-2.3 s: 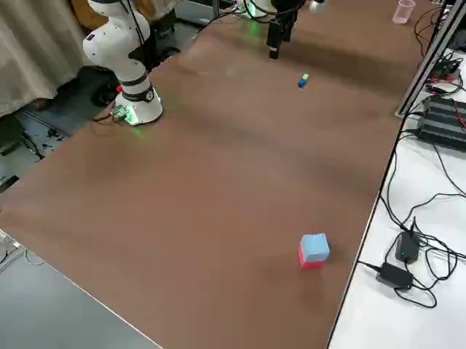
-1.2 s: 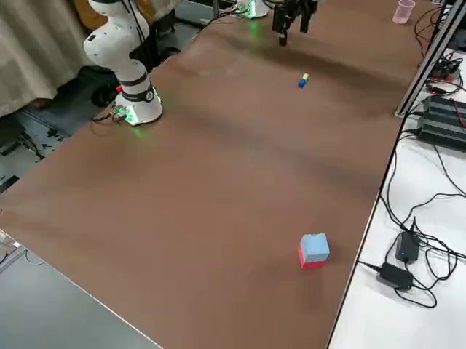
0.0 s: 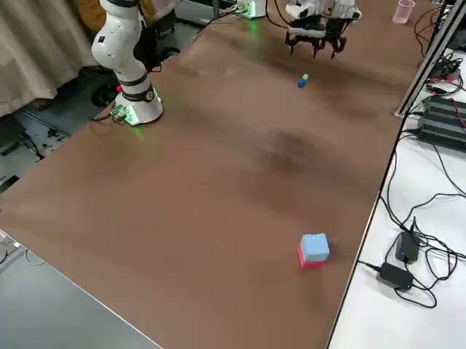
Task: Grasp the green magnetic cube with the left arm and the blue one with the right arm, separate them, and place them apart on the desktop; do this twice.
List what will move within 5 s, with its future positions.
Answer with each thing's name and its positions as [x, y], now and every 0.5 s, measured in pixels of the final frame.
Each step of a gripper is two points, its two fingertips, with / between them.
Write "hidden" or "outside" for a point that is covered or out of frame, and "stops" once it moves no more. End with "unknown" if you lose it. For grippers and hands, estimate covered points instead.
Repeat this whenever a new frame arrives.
small green cube: [306, 76] [306, 76] [306, 76] [306, 76] hidden hidden hidden hidden hidden hidden [328, 63]
left gripper: [291, 54]/[315, 57] [291, 60]/[312, 65] [290, 67]/[309, 73] [290, 73]/[307, 81] [293, 75]/[305, 82] [295, 77]/[304, 82] [297, 78]/[303, 82] [297, 79]/[303, 83] [297, 80]/[303, 84] [296, 81]/[303, 85] [293, 84]/[304, 88]
right gripper: [317, 52]/[332, 58] [312, 59]/[325, 65] [307, 66]/[319, 71] [302, 73]/[312, 78] [303, 74]/[311, 78] [303, 75]/[309, 78] [301, 74]/[308, 78] [301, 75]/[307, 78] [301, 76]/[307, 79] [305, 74]/[311, 77] [325, 61]/[332, 64]

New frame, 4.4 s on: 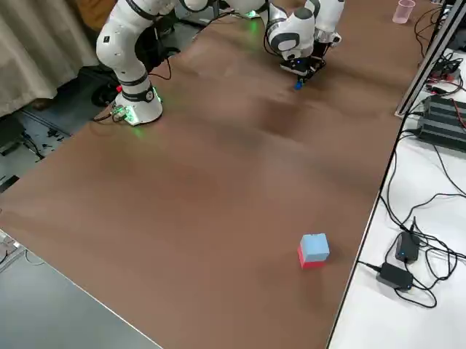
small green cube: hidden [328, 63] [341, 67] [357, 72] [366, 75] stops
right gripper: [301, 76]/[307, 80] [321, 64]/[328, 67] [340, 61]/[349, 63] [359, 61]/[371, 61] [359, 61]/[373, 61] [331, 61]/[344, 66] [311, 63]/[323, 71] [304, 71]/[313, 78] [296, 79]/[304, 84] [296, 79]/[303, 83] [296, 74]/[302, 78]

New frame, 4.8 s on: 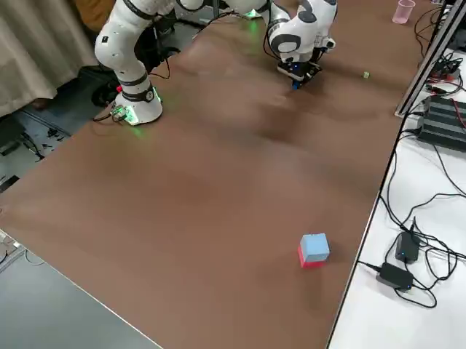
left gripper: [293, 83]/[299, 87] [293, 78]/[305, 83] [293, 73]/[310, 79] [293, 73]/[312, 80] [292, 78]/[312, 85] [290, 83]/[311, 90] [288, 87]/[309, 94] stops
right gripper: [296, 79]/[302, 83] [295, 66]/[301, 70] [295, 53]/[300, 56] [292, 41]/[300, 44] [287, 30]/[300, 33] [293, 39]/[307, 43] [302, 59]/[315, 65] [299, 70]/[312, 77] [297, 78]/[308, 85] [293, 81]/[304, 87] [294, 82]/[302, 87]

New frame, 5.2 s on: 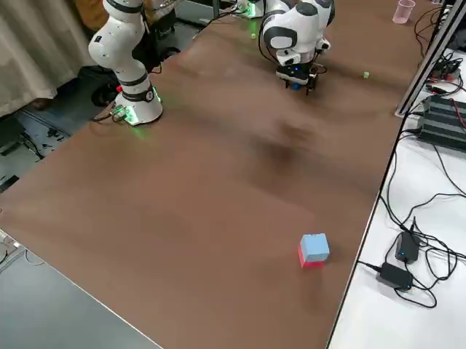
small blue cube: [297, 84] [297, 84] [298, 83] [298, 82] hidden hidden [300, 75] [299, 76] [298, 77] [297, 78] [288, 83]
small blue cube: [296, 87] [296, 86] [296, 85] [296, 84] hidden hidden [298, 77] [290, 76] [280, 74] [271, 73] hidden
left gripper: [286, 88]/[307, 95] [286, 87]/[307, 94] [286, 87]/[307, 94] [285, 84]/[305, 91] [285, 79]/[301, 86] [289, 78]/[301, 84] [293, 77]/[301, 81] [287, 75]/[294, 79] [277, 74]/[284, 76] [268, 72]/[274, 74] [241, 77]/[246, 76]
right gripper: [294, 83]/[301, 87] [294, 82]/[301, 85] [295, 81]/[301, 84] [297, 77]/[303, 81] [300, 73]/[306, 76] [299, 73]/[305, 77] [298, 73]/[305, 77] [297, 74]/[303, 77] [296, 75]/[302, 78] [295, 75]/[301, 78] [286, 80]/[292, 83]

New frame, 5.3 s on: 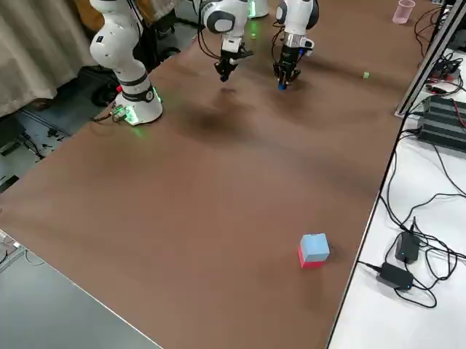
small blue cube: [282, 87] [282, 91] [282, 94] [282, 94] [282, 94] [282, 94] [282, 94] [282, 94] [286, 94] [306, 94] [327, 94]
left gripper: [223, 81]/[226, 77] [219, 81]/[226, 75] [223, 80]/[233, 72] [256, 74]/[267, 64] [271, 78]/[282, 67] [274, 89]/[283, 79] [277, 96]/[284, 88] [281, 97]/[284, 92] [287, 96]/[289, 91] [307, 96]/[309, 91] [328, 97]/[330, 91]
right gripper: [280, 84]/[286, 87] [305, 58]/[319, 61] [325, 38]/[344, 41] outside outside outside outside outside outside outside outside

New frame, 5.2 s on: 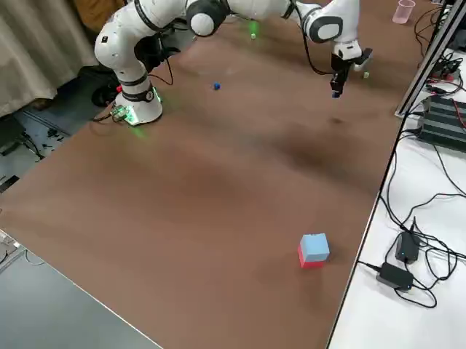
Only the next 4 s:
small blue cube: [335, 95] [339, 109] [343, 122] [344, 126] [345, 129] stops
left gripper: [336, 97]/[338, 92] [341, 111]/[342, 106] [342, 116]/[343, 110] [325, 81]/[331, 73] [309, 47]/[318, 36] [292, 30]/[304, 16] [274, 38]/[287, 22] stops

